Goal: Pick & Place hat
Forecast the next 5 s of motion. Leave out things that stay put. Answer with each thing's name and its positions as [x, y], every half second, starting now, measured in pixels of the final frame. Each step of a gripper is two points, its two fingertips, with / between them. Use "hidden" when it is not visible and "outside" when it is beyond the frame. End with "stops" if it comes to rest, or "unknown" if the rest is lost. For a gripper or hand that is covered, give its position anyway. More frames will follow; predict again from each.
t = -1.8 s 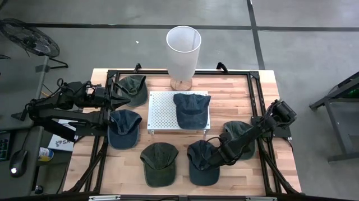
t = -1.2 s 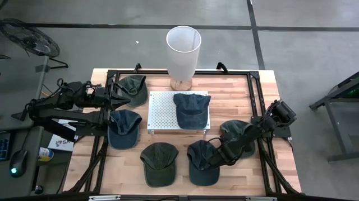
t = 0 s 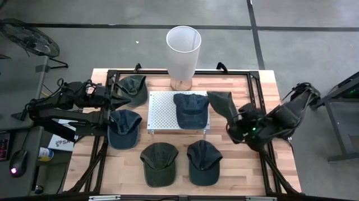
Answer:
green baseball cap: [224, 109] [217, 77] [201, 69] [173, 78] [151, 74] [155, 73] [159, 73] [164, 90] [165, 94] [164, 94] [153, 102]
robot's left gripper: [132, 101]/[132, 101] [143, 99]/[143, 100] [152, 95]/[151, 101] [151, 91]/[147, 99] [153, 89]/[148, 97] [150, 85]/[144, 93] [139, 85]/[134, 94] [138, 82]/[138, 93] [147, 83]/[146, 94] [145, 88]/[144, 92] [144, 92]/[144, 93]
robot's right gripper: [232, 122]/[232, 122] [229, 101]/[230, 100] [219, 96]/[219, 96] [199, 101]/[199, 101] [178, 95]/[178, 95] [179, 94]/[179, 93] [180, 92]/[180, 92] [186, 105]/[186, 105] [186, 108]/[186, 108] [186, 107]/[186, 106] [186, 107]/[186, 104]

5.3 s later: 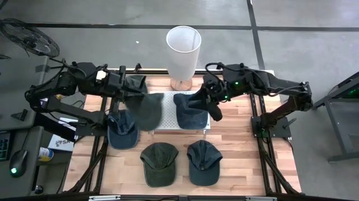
green baseball cap: [144, 109] [162, 106] [155, 110] [159, 113] [160, 114] [160, 113] [162, 112] [163, 110] [164, 109] stops
robot's left gripper: [144, 94]/[144, 95] [151, 100]/[151, 101] [152, 101]/[152, 102] [154, 102]/[154, 103] [157, 100]/[158, 101] [162, 96]/[162, 97] [166, 94]/[166, 95] [169, 91]/[169, 91] [169, 90]/[170, 92] [169, 87]/[170, 93] [166, 82]/[169, 89]
robot's right gripper: [189, 106]/[189, 100] [199, 99]/[200, 92] [199, 99]/[200, 92] stops

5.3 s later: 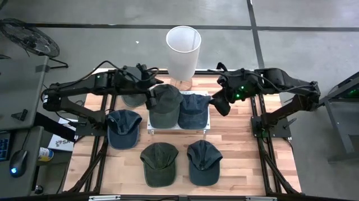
robot's left gripper: [163, 82]/[165, 89] [160, 84]/[162, 91] [160, 87]/[162, 94] [160, 88]/[162, 95] stops
robot's right gripper: [208, 103]/[212, 98] [219, 115]/[224, 111] [219, 141]/[225, 137] [223, 168]/[230, 165] [219, 186]/[226, 183] [206, 187]/[211, 182] [198, 174]/[203, 169] [185, 169]/[187, 162] [191, 176]/[191, 169] [210, 164]/[214, 160] [220, 168]/[226, 166]

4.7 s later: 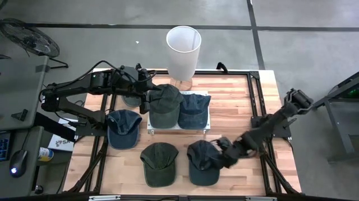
navy baseball cap: [204, 162] [204, 162] [204, 162] [203, 163] [201, 165] [202, 168] [206, 169] [221, 157] [213, 143] [206, 130] [205, 119]
robot's left gripper: [161, 90]/[162, 97] [161, 90]/[162, 97] [161, 90]/[162, 97] [161, 90]/[162, 97] [161, 90]/[162, 97] [161, 90]/[162, 97] [161, 90]/[162, 98] [167, 92]/[168, 98] [176, 99]/[177, 106] [187, 105]/[188, 112] [188, 101]/[189, 108]
robot's right gripper: [217, 164]/[222, 162] [217, 164]/[223, 163] [217, 155]/[223, 154] [214, 158]/[219, 158] [213, 160]/[217, 159] [215, 161]/[215, 160] [218, 166]/[218, 166] [227, 155]/[227, 155] [227, 142]/[227, 142] [227, 126]/[227, 125] [229, 105]/[229, 105]

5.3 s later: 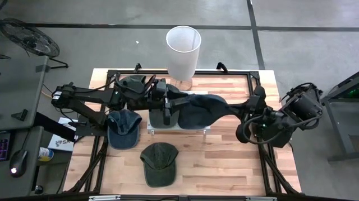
navy baseball cap: [204, 112] [202, 111] [199, 111] [194, 111] [193, 112] [190, 105] [186, 95] [184, 88] [184, 113] [135, 162] [126, 167]
robot's left gripper: [188, 95]/[189, 102] [188, 96]/[189, 104] [189, 101]/[189, 109] [190, 101]/[189, 108] [189, 107]/[189, 107] [189, 100]/[189, 100] [187, 86]/[187, 86] [181, 77]/[181, 77] [171, 102]/[171, 102] [131, 142]/[131, 142] [111, 161]/[111, 161]
robot's right gripper: [227, 106]/[227, 106] [222, 106]/[222, 105] [217, 107]/[217, 106] [214, 110]/[214, 110] [214, 109]/[214, 108] [222, 105]/[223, 101] [218, 113]/[219, 109] [208, 113]/[209, 111] [205, 131]/[206, 125] [200, 144]/[199, 137] [174, 149]/[173, 142]

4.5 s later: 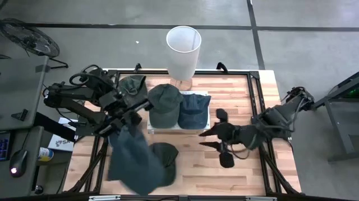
navy baseball cap: [135, 162] [126, 167] [117, 172] [120, 167] [127, 161] [134, 154] [141, 151] [148, 144] [147, 145] [155, 138] [149, 147]
robot's left gripper: [131, 142]/[131, 142] [111, 161]/[111, 161] [106, 167]/[106, 167] [116, 161]/[116, 161] [123, 152]/[123, 152] [132, 142]/[132, 142] [138, 141]/[138, 141] [147, 137]/[146, 137] [160, 121]/[151, 129] [151, 92]/[141, 107] [121, 78]/[111, 96]
robot's right gripper: [200, 144]/[199, 137] [174, 149]/[173, 142] [163, 161]/[157, 151] [159, 157]/[152, 150] [157, 150]/[150, 142] [161, 154]/[153, 147] [165, 157]/[158, 152] [163, 156]/[162, 155] [162, 157]/[162, 157] [167, 158]/[167, 158] [168, 163]/[168, 163]

